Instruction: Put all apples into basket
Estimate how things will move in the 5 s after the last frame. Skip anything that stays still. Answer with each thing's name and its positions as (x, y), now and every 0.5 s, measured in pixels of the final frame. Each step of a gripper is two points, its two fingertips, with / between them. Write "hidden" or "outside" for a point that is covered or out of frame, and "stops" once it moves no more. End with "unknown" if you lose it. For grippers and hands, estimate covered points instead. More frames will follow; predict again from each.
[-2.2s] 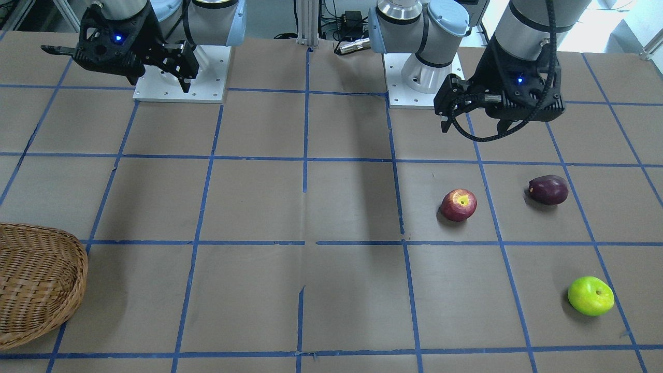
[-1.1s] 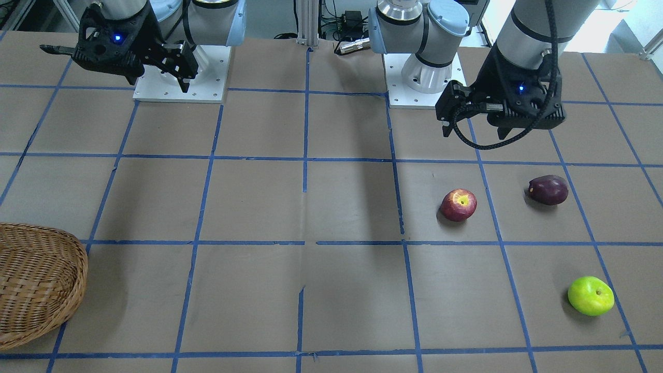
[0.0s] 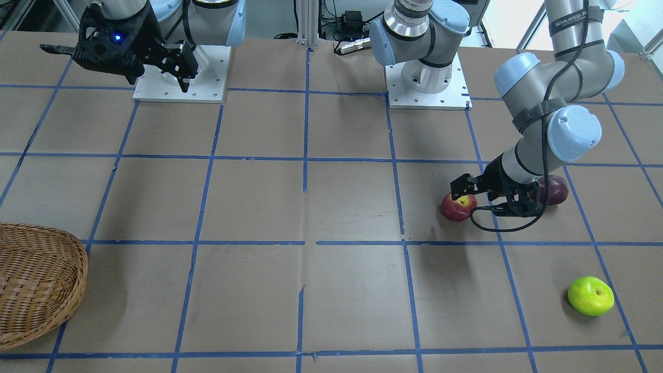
red-yellow apple: (458, 205) (458, 205) (458, 205) (427, 214) (364, 232) (301, 249) stops
robot's left gripper: (487, 198)/(453, 197) (474, 207)/(443, 206) (470, 208)/(443, 208) (433, 216)/(405, 216) (355, 231)/(323, 233) (317, 249)/(286, 252) (320, 247)/(281, 250) (407, 232)/(363, 229) (525, 201)/(481, 198) (582, 187)/(547, 186) (579, 188)/(547, 183)
robot's right gripper: (185, 90)/(137, 83) (185, 90)/(137, 83) (185, 91)/(137, 83) (185, 91)/(137, 84) (186, 91)/(139, 84) (186, 91)/(139, 83) (188, 90)/(141, 83) (192, 115)/(145, 109) (227, 171)/(181, 167) (284, 217)/(240, 212) (313, 234)/(273, 228)

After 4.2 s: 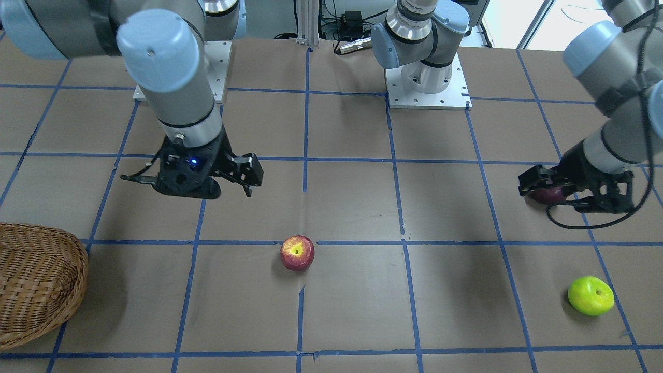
red-yellow apple: (297, 253) (297, 253) (297, 253) (297, 253) (297, 253) (281, 250) (261, 247) (247, 245) hidden hidden hidden
dark purple-red apple: (548, 190) (548, 190) (548, 190) (548, 190) (545, 190) (548, 190) (551, 191) (531, 198) (459, 219) (387, 239) (331, 256)
robot's left gripper: (556, 194)/(516, 193) (583, 189)/(549, 186) (576, 187)/(544, 183) (565, 188)/(535, 183) (559, 189)/(529, 185) (556, 190)/(526, 186) (560, 190)/(531, 186) (565, 198)/(533, 192) (500, 227)/(464, 218) (393, 246)/(356, 244) (343, 250)/(306, 250)
robot's right gripper: (246, 191)/(200, 186) (301, 224)/(258, 218) (315, 238)/(275, 232) (316, 243)/(277, 238) (317, 247)/(279, 242) (318, 257)/(283, 253) (309, 253)/(276, 249) (227, 243)/(188, 238) (101, 244)/(57, 247) (13, 241)/outside outside

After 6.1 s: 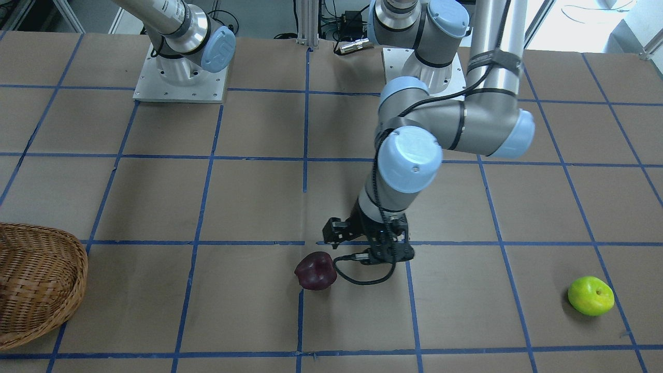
dark purple-red apple: (316, 271) (316, 273) (316, 275) (316, 277) (316, 277) (316, 277) (317, 277) (318, 280) (297, 281) (196, 274) hidden
green apple: (590, 296) (590, 296) (590, 296) (590, 296) (592, 297) (593, 298) (587, 292) (549, 280) (468, 274) (423, 260) (383, 252)
robot's left gripper: (377, 241)/(337, 245) (539, 247)/(498, 246) (631, 265)/(587, 259) (626, 287)/(587, 280) (614, 293)/(578, 287) (607, 297)/(572, 290) (612, 290)/(577, 283) (565, 278)/(528, 273) (487, 270)/(448, 268) (452, 253)/(415, 252) (376, 247)/(338, 246)
robot's right gripper: outside (40, 262)/outside (192, 256)/(143, 252) (282, 242)/(237, 242) (327, 252)/(287, 256) (336, 262)/(296, 267) (335, 266)/(296, 270) (335, 273)/(297, 278) (333, 276)/(295, 280) (252, 271)/(210, 270) (92, 256)/(42, 260)

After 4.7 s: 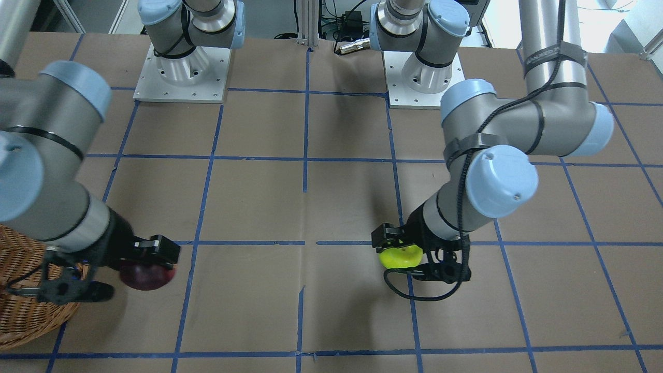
green apple: (401, 253) (366, 251) (330, 248) (302, 247) stops
robot's left gripper: (417, 249)/(379, 248) (350, 244)/(313, 244) (325, 243)/(290, 244) (331, 242)/(291, 243) (397, 220)/(351, 219) (476, 145)/(427, 140) (490, 144)/(440, 140) (502, 143)/(451, 141) stops
robot's right gripper: (173, 265)/(126, 266) (43, 250)/outside outside (2, 262)/outside (8, 255)/outside (10, 242)/outside (125, 254)/(74, 257) (253, 251)/(207, 251) (313, 256)/(273, 253) (320, 254)/(281, 250) (323, 248)/(285, 244)

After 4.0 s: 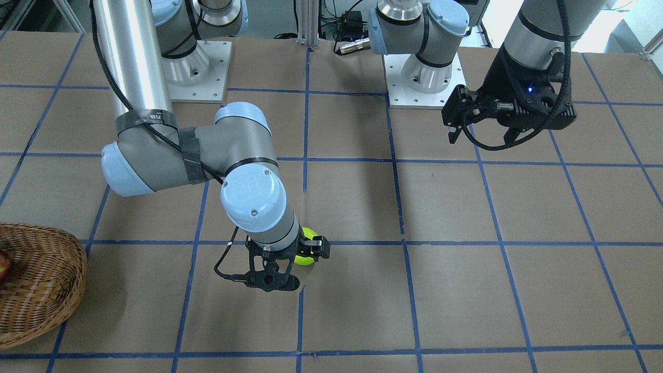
green apple: (302, 247) (303, 247) (303, 247) (304, 248) (304, 249) (214, 251) (105, 254) (46, 262) (21, 274) (31, 280) (32, 278)
robot's left gripper: (503, 143)/(452, 141) (504, 143)/(453, 141) (504, 143)/(454, 141) (504, 143)/(453, 141) (506, 145)/(455, 143) (507, 146)/(457, 144) (487, 138)/(438, 134) (481, 128)/(433, 123) (485, 109)/(435, 103) (489, 115)/(439, 109) (491, 125)/(441, 120)
robot's right gripper: (314, 256)/(274, 253) (320, 254)/(281, 250) (323, 248)/(286, 244) (322, 244)/(285, 240) (322, 247)/(287, 244) (281, 244)/(243, 237) (146, 258)/(104, 248) (45, 252)/(0, 249) (38, 271)/outside (49, 276)/(6, 274) (36, 263)/outside

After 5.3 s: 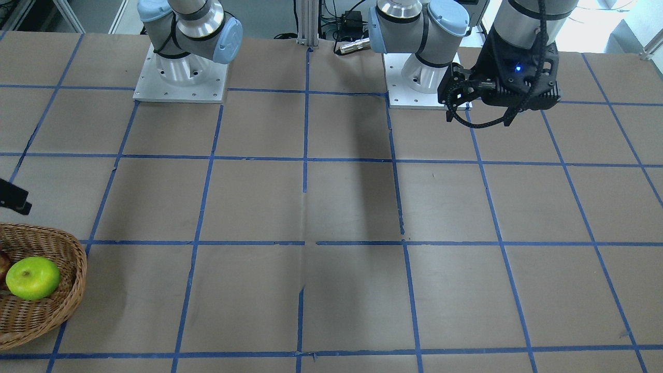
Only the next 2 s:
robot's right gripper: (28, 217)/outside (77, 120)/(23, 112) (162, 81)/(111, 72) (199, 81)/(150, 75) (184, 89)/(136, 82)

